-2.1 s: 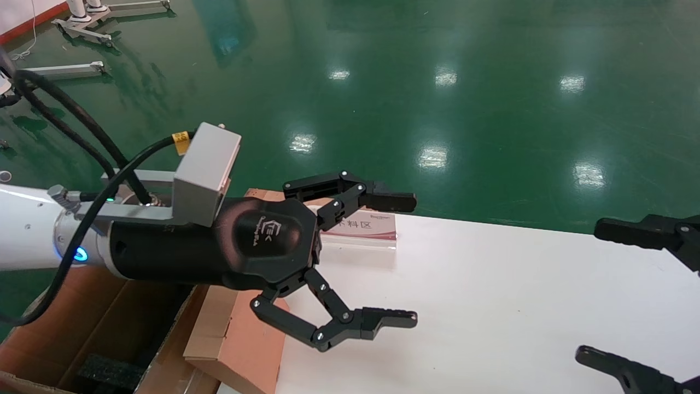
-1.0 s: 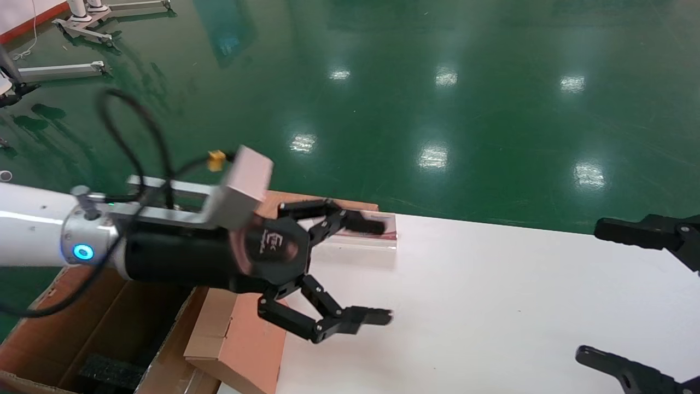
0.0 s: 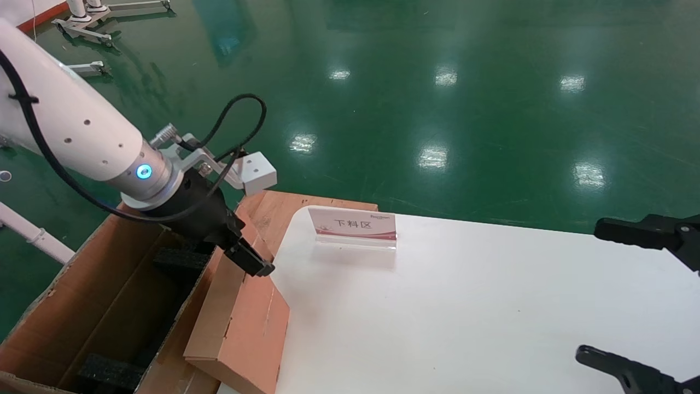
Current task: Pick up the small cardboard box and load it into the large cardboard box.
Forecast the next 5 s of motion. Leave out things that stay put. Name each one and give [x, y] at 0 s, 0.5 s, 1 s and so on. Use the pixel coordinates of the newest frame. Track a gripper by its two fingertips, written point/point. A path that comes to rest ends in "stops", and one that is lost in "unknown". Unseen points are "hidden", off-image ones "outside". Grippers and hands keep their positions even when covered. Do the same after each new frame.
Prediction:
small cardboard box: [241, 325] [241, 325] [241, 325] [241, 325] [240, 325] [238, 325] [230, 320] [242, 294] [210, 236] [139, 167] [89, 151]
robot's left gripper: [280, 274]/[263, 236] [267, 284]/[244, 248] [260, 299]/[235, 264] [253, 314]/[227, 280] [252, 319]/[226, 284] [251, 316]/[229, 285] [249, 311]/[235, 292] [255, 295]/[249, 286] [262, 179]/[255, 174] [168, 106]/[161, 101] [109, 149]/[103, 145]
robot's right gripper: [669, 372]/[679, 251] [669, 372]/[679, 251] [669, 372]/[679, 251] [669, 372]/[679, 251] [669, 372]/[679, 251] [662, 362]/[672, 255] [647, 335]/[655, 268] [642, 319]/[647, 279] [647, 334]/[654, 269] [661, 360]/[671, 255] [669, 371]/[679, 251]

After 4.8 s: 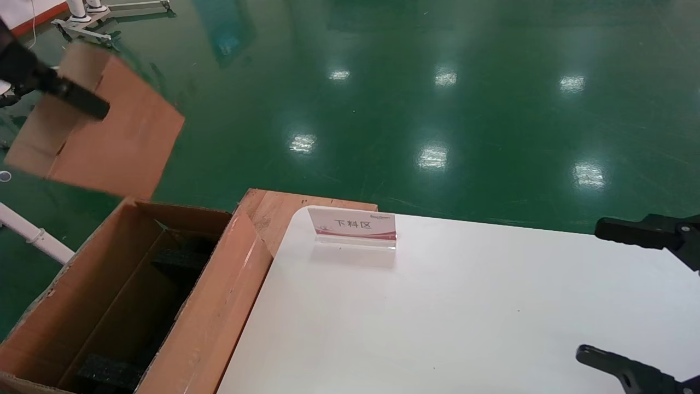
small cardboard box: [96, 125] [79, 190] [62, 255] [59, 288] [64, 303] [73, 296] [79, 281] [84, 277] [89, 283] [86, 299] [104, 309]
robot's left gripper: [125, 123]/[118, 118] [90, 196]/[83, 192] [71, 253]/[65, 249] [76, 280]/[71, 276] [87, 289]/[81, 286] [96, 278]/[91, 275] [100, 267]/[95, 264] [103, 262]/[98, 259] [104, 275]/[99, 272] [99, 288]/[94, 285] [93, 292]/[87, 288]

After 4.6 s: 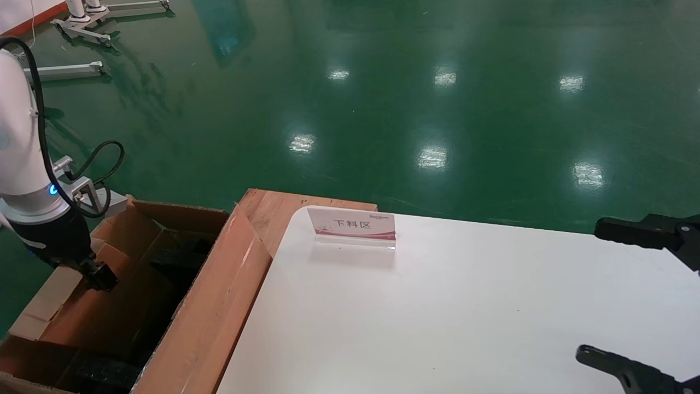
small cardboard box: [85, 302] [108, 311] [131, 319] [150, 326] stops
robot's left gripper: [97, 289]/[92, 286] [93, 292]/[87, 288] [98, 294]/[82, 284] [132, 273]/[105, 254] [200, 226]/[174, 206] [249, 236]/[230, 213] [339, 282]/[329, 248] [406, 317]/[403, 263] [432, 332]/[435, 250] [415, 334]/[421, 226] [414, 335]/[419, 226]

